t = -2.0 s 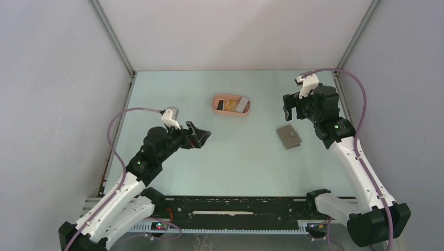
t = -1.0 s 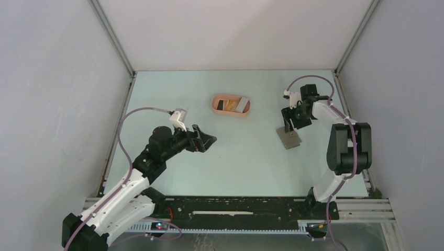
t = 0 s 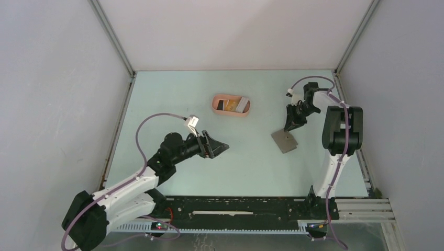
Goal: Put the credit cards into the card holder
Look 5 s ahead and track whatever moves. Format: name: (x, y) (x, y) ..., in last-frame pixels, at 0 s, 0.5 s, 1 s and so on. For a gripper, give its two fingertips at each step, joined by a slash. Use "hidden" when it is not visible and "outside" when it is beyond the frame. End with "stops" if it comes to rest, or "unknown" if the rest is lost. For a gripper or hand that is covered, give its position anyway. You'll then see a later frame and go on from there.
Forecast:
gray card holder: (284, 141) (273, 148) (259, 143) (250, 148) (249, 148) (247, 149) (244, 150) (242, 150) (240, 149) (241, 150) (242, 154)
robot's left gripper: (219, 144)/(228, 146) (230, 151)/(239, 151) (234, 149)/(243, 152) (237, 145)/(245, 151) (245, 148)/(245, 148) (239, 148)/(239, 148) (240, 149)/(240, 149) (237, 148)/(237, 148) (235, 147)/(236, 147) (226, 151)/(233, 149) (218, 150)/(226, 149)
robot's right gripper: (285, 130)/(286, 130) (272, 135)/(272, 135) (259, 131)/(259, 131) (249, 138)/(249, 138) (248, 140)/(248, 139) (251, 150)/(254, 141) (243, 151)/(247, 144) (243, 147)/(244, 144) (248, 142)/(248, 142) (250, 145)/(250, 145) (249, 150)/(249, 150)

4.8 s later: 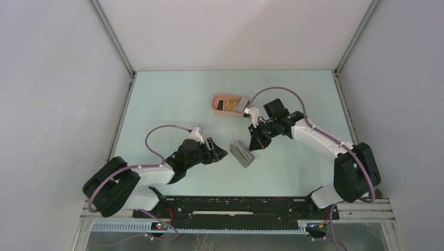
gray card holder: (242, 154) (241, 155) (241, 157) (238, 158) (234, 158) (236, 158) (235, 158) stops
robot's left gripper: (218, 153)/(226, 152) (224, 151)/(231, 151) (237, 156)/(239, 156) (230, 159)/(233, 158) (227, 155)/(230, 155) (225, 152)/(230, 152) (224, 157)/(230, 158) (226, 157)/(231, 157) (227, 157)/(234, 157) (226, 158)/(233, 158) (217, 158)/(222, 158)
robot's right gripper: (249, 150)/(249, 150) (249, 150)/(249, 150) (250, 149)/(250, 149) (256, 150)/(256, 150) (257, 151)/(261, 147) (250, 150)/(251, 149) (247, 156)/(247, 156) (244, 157)/(244, 157) (239, 158)/(239, 158) (231, 158)/(231, 158) (232, 156)/(233, 155)

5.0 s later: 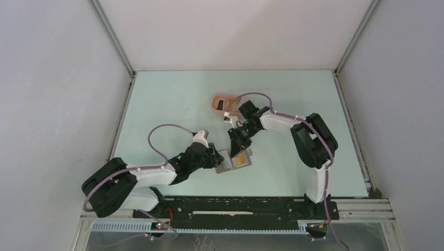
robot's left gripper: (217, 158)/(223, 158) (214, 159)/(220, 158) (215, 158)/(220, 158) (216, 158)/(221, 158) (217, 158)/(221, 158) (217, 158)/(221, 158) (217, 158)/(222, 158) (218, 158)/(222, 158) (217, 158)/(223, 158) (211, 153)/(216, 153) (226, 163)/(230, 163)
robot's right gripper: (232, 156)/(233, 155) (239, 151)/(243, 148) (240, 154)/(244, 152) (241, 153)/(244, 152) (241, 152)/(245, 151) (241, 153)/(245, 152) (240, 154)/(243, 153) (235, 154)/(238, 154) (227, 163)/(230, 162) (232, 157)/(234, 157) (242, 150)/(244, 149)

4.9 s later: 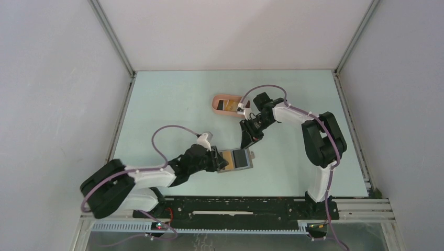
robot's left gripper: (223, 162)/(227, 162) (231, 162)/(235, 162) (231, 162)/(235, 162) (231, 159)/(239, 159) (227, 157)/(234, 158) (225, 158)/(230, 159) (231, 161)/(238, 161) (231, 161)/(238, 162) (232, 161)/(239, 162) (232, 161)/(239, 162) (233, 157)/(242, 158)
robot's right gripper: (241, 149)/(244, 148) (243, 154)/(246, 154) (241, 155)/(244, 155) (238, 153)/(240, 153) (232, 154)/(233, 154) (231, 158)/(233, 159) (241, 151)/(243, 150) (241, 154)/(245, 154) (242, 154)/(246, 154) (240, 155)/(242, 155) (237, 154)/(239, 154)

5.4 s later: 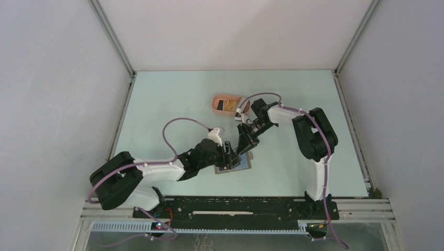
gray card holder: (233, 161) (232, 160) (230, 160) (229, 159) (227, 158) (225, 157) (223, 157) (222, 157) (225, 156) (232, 156) (237, 156)
robot's left gripper: (231, 158)/(240, 158) (230, 159)/(239, 159) (230, 158)/(238, 159) (228, 158)/(235, 159) (223, 158)/(231, 159) (212, 158)/(220, 158) (210, 155)/(218, 156) (204, 152)/(214, 152) (206, 151)/(212, 151) (220, 164)/(225, 164) (216, 156)/(222, 156)
robot's right gripper: (237, 154)/(239, 154) (237, 154)/(238, 154) (237, 153)/(238, 154) (238, 152)/(241, 153) (239, 151)/(241, 152) (236, 155)/(238, 155) (234, 155)/(236, 155) (231, 161)/(232, 160) (239, 159)/(241, 158) (249, 142)/(253, 140) (243, 148)/(246, 146)

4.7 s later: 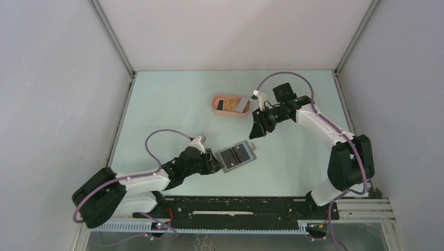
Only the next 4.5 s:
robot's left gripper: (217, 165)/(222, 165) (224, 154)/(229, 154) (233, 155)/(238, 155) (235, 156)/(239, 156) (235, 156)/(239, 156) (235, 155)/(239, 155) (236, 155)/(239, 155) (234, 155)/(239, 154) (233, 155)/(238, 153) (232, 153)/(237, 150)
robot's right gripper: (249, 138)/(253, 135) (243, 151)/(246, 150) (244, 150)/(248, 149) (243, 152)/(246, 151) (242, 150)/(245, 150) (244, 150)/(249, 150) (243, 150)/(246, 150) (241, 150)/(243, 150) (240, 152)/(241, 152) (239, 152)/(240, 152)

